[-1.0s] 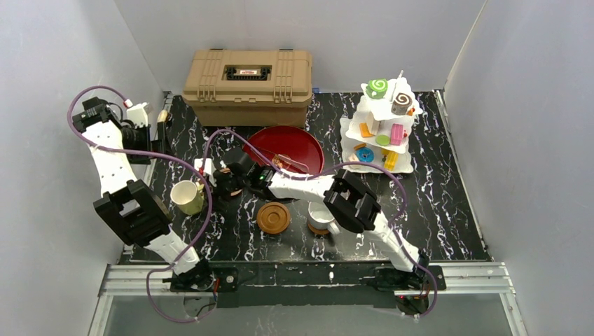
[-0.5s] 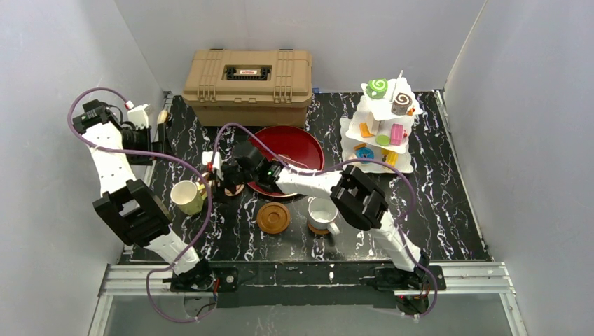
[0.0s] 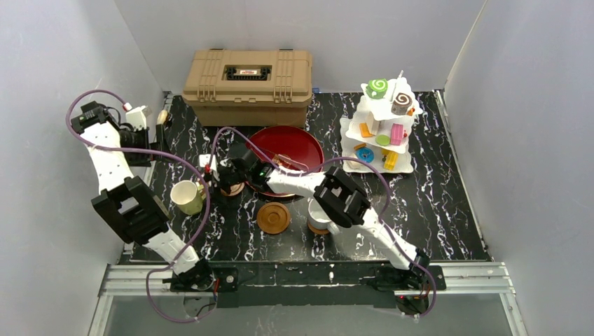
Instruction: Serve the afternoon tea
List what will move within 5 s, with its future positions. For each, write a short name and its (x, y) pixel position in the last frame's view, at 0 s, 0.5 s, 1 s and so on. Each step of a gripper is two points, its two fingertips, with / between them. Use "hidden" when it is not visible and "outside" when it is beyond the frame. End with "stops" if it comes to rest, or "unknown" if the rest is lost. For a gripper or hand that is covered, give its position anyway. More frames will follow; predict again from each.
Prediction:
yellow-green mug: (187, 197) (189, 195) (184, 194) (208, 196) (233, 194) (247, 197) (258, 202) (268, 207) (270, 209) stops
robot's left gripper: (151, 165)/(174, 160) (150, 167)/(173, 162) (149, 167)/(172, 162) (149, 167)/(171, 163) (150, 166)/(174, 162) (151, 166)/(174, 162) (151, 167)/(174, 162) (151, 167)/(175, 162) (152, 168)/(175, 162) (155, 168)/(178, 162) (197, 162)/(219, 164)
robot's right gripper: (203, 201)/(202, 182) (205, 208)/(205, 201) (196, 198)/(196, 194) (222, 200)/(222, 197) (244, 198)/(245, 195) (264, 203)/(265, 201) (277, 208)/(279, 205) (279, 212)/(280, 210) (279, 224)/(284, 215) (275, 219)/(290, 197) (331, 157)/(356, 152)

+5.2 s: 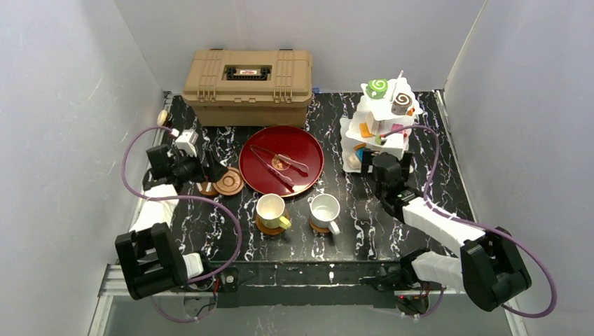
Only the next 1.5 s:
robot's right gripper: (370, 161)/(397, 163) (393, 166)/(418, 171) stops

